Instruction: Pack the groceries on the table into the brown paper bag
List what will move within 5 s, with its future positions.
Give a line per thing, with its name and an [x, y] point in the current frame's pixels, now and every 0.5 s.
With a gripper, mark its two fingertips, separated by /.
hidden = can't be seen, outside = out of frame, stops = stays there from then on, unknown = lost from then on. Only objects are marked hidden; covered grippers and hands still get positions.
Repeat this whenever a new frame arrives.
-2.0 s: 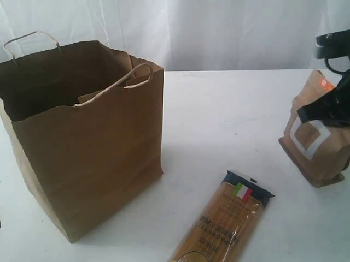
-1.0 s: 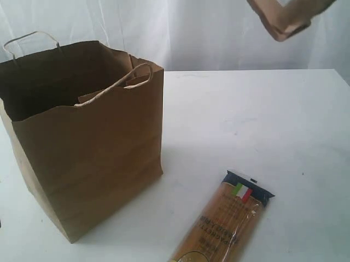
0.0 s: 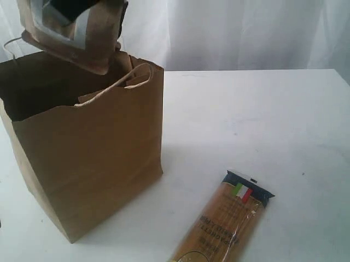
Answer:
small brown pouch with white square: [74, 23] [75, 50] [92, 69] [65, 94] [55, 104] stops
robot's right gripper: outside [79, 39]/[84, 32] [105, 58]/[109, 52] [94, 67]/[104, 53] [81, 44]/[104, 14] outside outside [261, 118]/[298, 93] [243, 171]/[277, 153] [251, 180]/[290, 187] [224, 192]/[273, 208]

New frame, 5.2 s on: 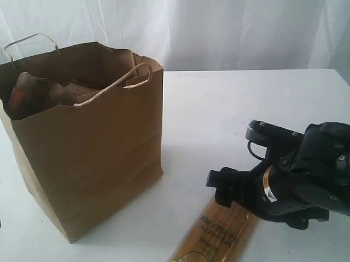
spaghetti packet: [220, 228] [220, 228] [220, 229] [224, 219] [231, 202] [238, 185] [242, 152] [249, 130] [253, 126] [261, 80] [246, 15]
robot's right gripper: [223, 197]/[271, 213] [222, 182]/[273, 201] [219, 190]/[267, 209] [210, 187]/[234, 196] [205, 172]/[224, 169] [208, 130]/[227, 126] [228, 90]/[249, 85] [242, 72]/[264, 66] [245, 73]/[268, 67] [254, 23]/[279, 16] outside

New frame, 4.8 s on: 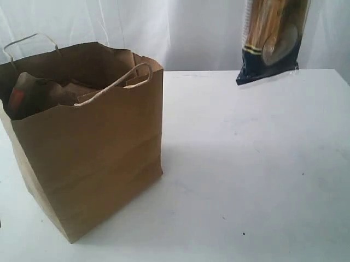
spaghetti packet: [275, 19] [204, 8] [117, 10] [79, 29] [80, 50] [92, 74] [102, 84] [95, 90] [90, 90] stops
large brown paper bag with handles: [85, 136] [85, 136] [85, 136] [85, 136] [85, 136] [98, 137] [113, 137] [113, 136] stops
robot's right gripper: outside outside outside outside outside [48, 41]/[63, 22] [65, 60]/[77, 41] [70, 79]/[90, 46] [79, 66]/[102, 33] [70, 51]/[95, 18] [79, 10]/outside

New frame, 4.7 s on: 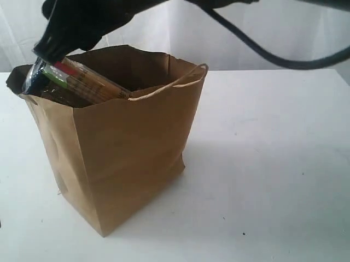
robot's right gripper: [65, 26]/outside [88, 18]/[96, 11] [129, 28]/[129, 28] [250, 35]/[250, 35] [346, 71]/[346, 71] [345, 152]/[345, 152] [342, 156]/[342, 156] outside outside outside outside

